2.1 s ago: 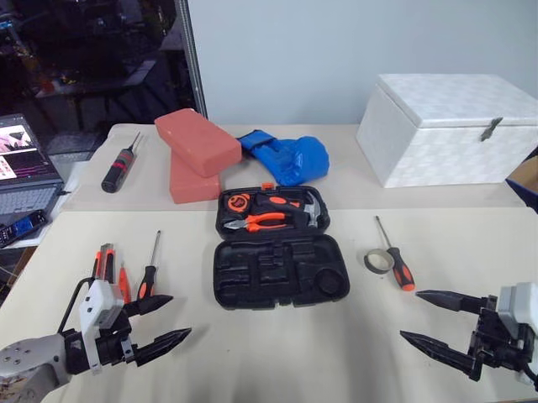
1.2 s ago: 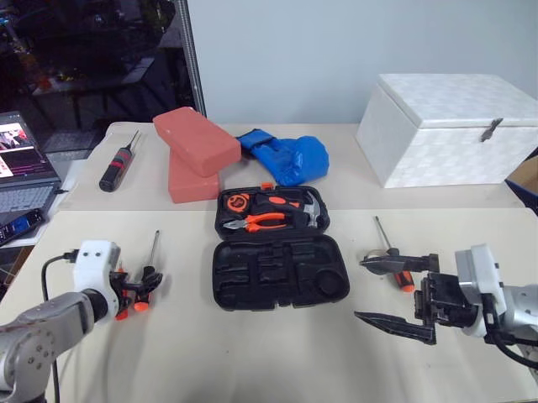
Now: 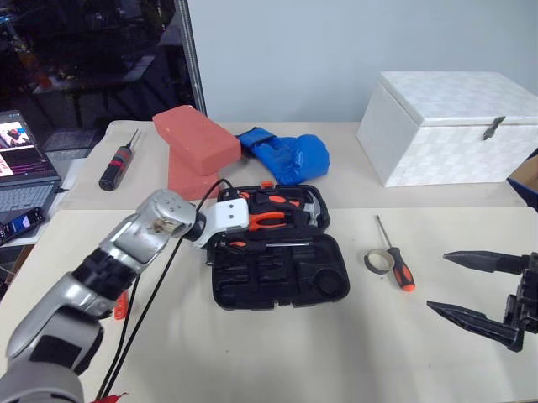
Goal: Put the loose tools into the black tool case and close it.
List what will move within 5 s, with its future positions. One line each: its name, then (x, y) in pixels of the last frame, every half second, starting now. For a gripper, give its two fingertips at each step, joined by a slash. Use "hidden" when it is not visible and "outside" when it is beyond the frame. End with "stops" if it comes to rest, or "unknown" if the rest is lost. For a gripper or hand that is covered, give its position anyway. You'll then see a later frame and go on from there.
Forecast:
black and orange screwdriver: (265, 245) (263, 246) (261, 245) (261, 245) (261, 245) (254, 245) (249, 246) stops
black and orange screwdriver: (396, 259) (398, 259) (398, 259) (397, 258) (400, 253) (348, 231) (306, 227) (296, 242) (285, 258) stops
orange voltage tester pen: (121, 295) (127, 291) (125, 292) (123, 293) (122, 294) (116, 298) (114, 300) stops
orange and black utility knife: (99, 281) (105, 278) (102, 279) (101, 280) (100, 281) (94, 285) (90, 287) stops
black tool case: (278, 249) (278, 245) (276, 244) (275, 244) (274, 244) (269, 244) (266, 245) stops
left gripper: (244, 243)/(246, 251) (249, 240)/(251, 248) (268, 227)/(270, 237) (288, 237)/(296, 276) (293, 235)/(301, 276) (250, 246)/(257, 285) (221, 252)/(228, 292) (218, 249)/(229, 288) (216, 245)/(230, 284) (171, 259)/(192, 284) (117, 270)/(149, 280)
right gripper: (443, 256)/(427, 303) (439, 253)/(421, 299) (438, 247)/(410, 280) (448, 265)/(414, 277) (426, 269)/(407, 277) (381, 240)/(372, 251) (341, 224)/(336, 237) (322, 228)/(319, 238) (304, 233)/(303, 239) (295, 235)/(294, 252) (291, 233)/(290, 265)

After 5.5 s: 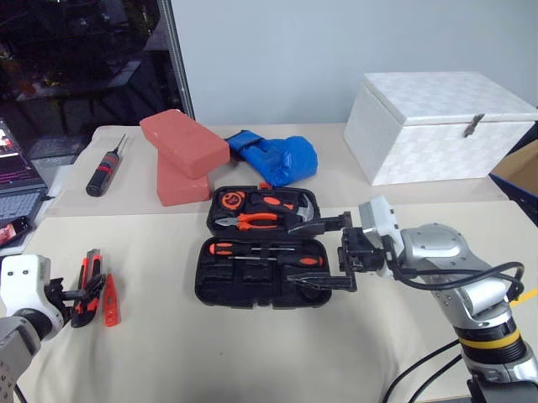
black and orange screwdriver: (248, 249) (249, 249) (250, 249) (251, 248) (253, 247) (252, 249) (257, 253) (258, 257) stops
black and orange screwdriver: (282, 260) (282, 260) (283, 260) (285, 260) (286, 260) (286, 261) (291, 264) stops
orange voltage tester pen: (111, 301) (114, 298) (118, 294) (169, 277) (224, 259) (237, 263) (245, 271) (247, 275) stops
orange and black utility knife: (88, 288) (90, 286) (92, 285) (94, 284) (94, 283) (90, 285) (94, 284) stops
black tool case: (264, 248) (264, 248) (265, 248) (267, 248) (268, 248) (267, 248) (272, 252) stops
left gripper: (64, 281)/(106, 276) (86, 283)/(129, 280) (108, 296)/(152, 292) (159, 280)/(177, 283) (207, 263)/(212, 274) (222, 262)/(224, 269) (232, 269)/(236, 276) (245, 261)/(248, 269) (255, 253)/(258, 260) (254, 272)/(256, 282) (239, 249)/(249, 270)
right gripper: (288, 231)/(286, 278) (289, 234)/(289, 282) (291, 238)/(293, 287) (309, 241)/(308, 291) (337, 244)/(332, 296) (372, 254)/(361, 306) (371, 256)/(357, 307) (369, 256)/(355, 306) (368, 256)/(355, 306) (379, 257)/(364, 302) (381, 247)/(362, 279)

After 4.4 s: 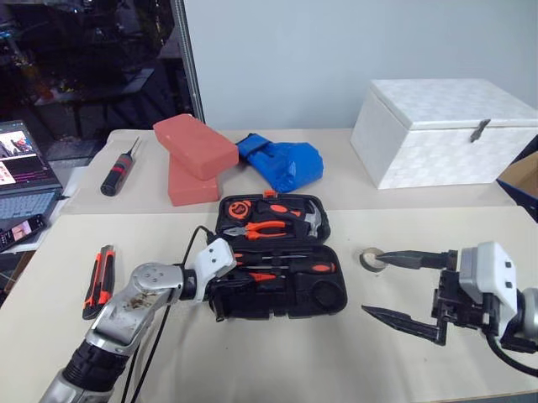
orange and black utility knife: (100, 282) (96, 284) (95, 284) (106, 274) (156, 253) (230, 286) (266, 298) (270, 298) stops
left gripper: (252, 275)/(254, 281) (261, 257)/(265, 283) (154, 235)/(187, 240) (97, 269)/(128, 265) (150, 251)/(166, 257) (218, 283)/(228, 296) (250, 296)/(261, 312) (257, 297)/(267, 311) (259, 298)/(259, 306) (277, 264)/(280, 285) (276, 257)/(284, 291)
right gripper: (375, 257)/(361, 306) (393, 255)/(373, 285) (334, 225)/(323, 264) (299, 230)/(299, 282) (318, 239)/(314, 289) (356, 258)/(348, 309) (369, 264)/(359, 316) (367, 263)/(358, 314) (367, 266)/(359, 316) (391, 254)/(373, 286) (382, 258)/(373, 270)

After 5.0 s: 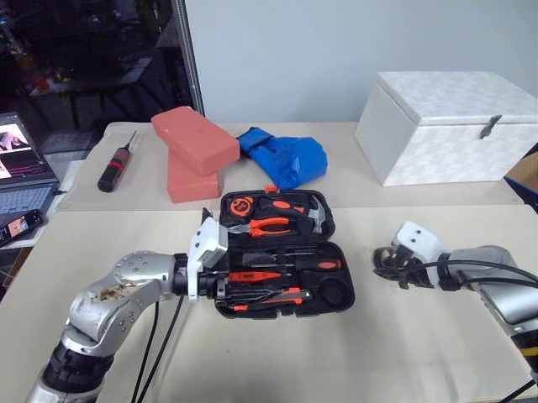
black and orange screwdriver: (266, 256) (266, 256) (265, 256) (262, 257) (260, 257) (258, 258) (258, 270) (261, 237) (261, 271) (256, 280) hidden
black and orange screwdriver: (300, 264) (300, 264) (299, 265) (297, 266) (295, 267) (293, 268) (295, 282) (298, 247) (297, 288) (293, 296) hidden
orange voltage tester pen: (256, 275) (256, 275) (256, 276) (253, 277) (250, 278) (248, 279) (247, 293) (253, 258) (246, 291) (242, 300) hidden
orange and black utility knife: (271, 299) (270, 298) (269, 297) (267, 299) (264, 300) (262, 301) (262, 318) (266, 280) (258, 318) (253, 327) hidden
roll of black tape: (384, 259) (356, 277) (336, 289) (333, 292) (330, 294) (328, 296) (332, 314) (330, 276) (328, 323) (324, 333) hidden
black tool case: (282, 254) (282, 254) (281, 254) (279, 255) (276, 256) (275, 256) (277, 265) (280, 221) (280, 263) (277, 283) (271, 313)
left gripper: (276, 257)/(284, 291) (262, 267)/(269, 303) (252, 269)/(259, 303) (243, 245)/(248, 268) (235, 220)/(238, 233) (227, 211)/(229, 217) (221, 216)/(223, 222) (215, 177)/(219, 181) (214, 216)/(228, 233) (202, 252)/(209, 293) (167, 257)/(155, 291)
right gripper: (382, 258)/(373, 270) (354, 275)/(348, 290) (334, 280)/(330, 298) (330, 254)/(327, 267) (325, 227)/(324, 236) (323, 213)/(323, 219) (332, 219)/(331, 225) (344, 183)/(340, 188) (356, 233)/(351, 238) (355, 255)/(350, 260) (378, 330)/(378, 364)

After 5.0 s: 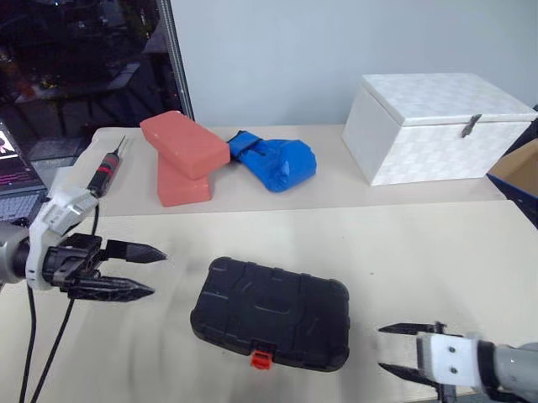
black tool case: (271, 313) (271, 313) (257, 264) (254, 256) (256, 251) (254, 250) (249, 249) (242, 244) (237, 243) stops
left gripper: (167, 257)/(155, 291) (204, 284)/(188, 333) (219, 285)/(207, 335) (232, 270)/(234, 311) (243, 258)/(254, 292) (246, 254)/(254, 290) (245, 254)/(257, 288) (240, 250)/(252, 284) (234, 251)/(247, 283) (229, 254)/(244, 284) (217, 258)/(235, 285)
right gripper: (378, 330)/(378, 364) (331, 394)/(332, 401) (301, 280)/(298, 285) (298, 272)/(287, 288) (289, 269)/(275, 280) (284, 275)/(282, 280) (278, 270)/(275, 274) (273, 261)/(270, 265) (280, 257)/(275, 265) (297, 257)/(288, 273) (330, 262)/(316, 293)

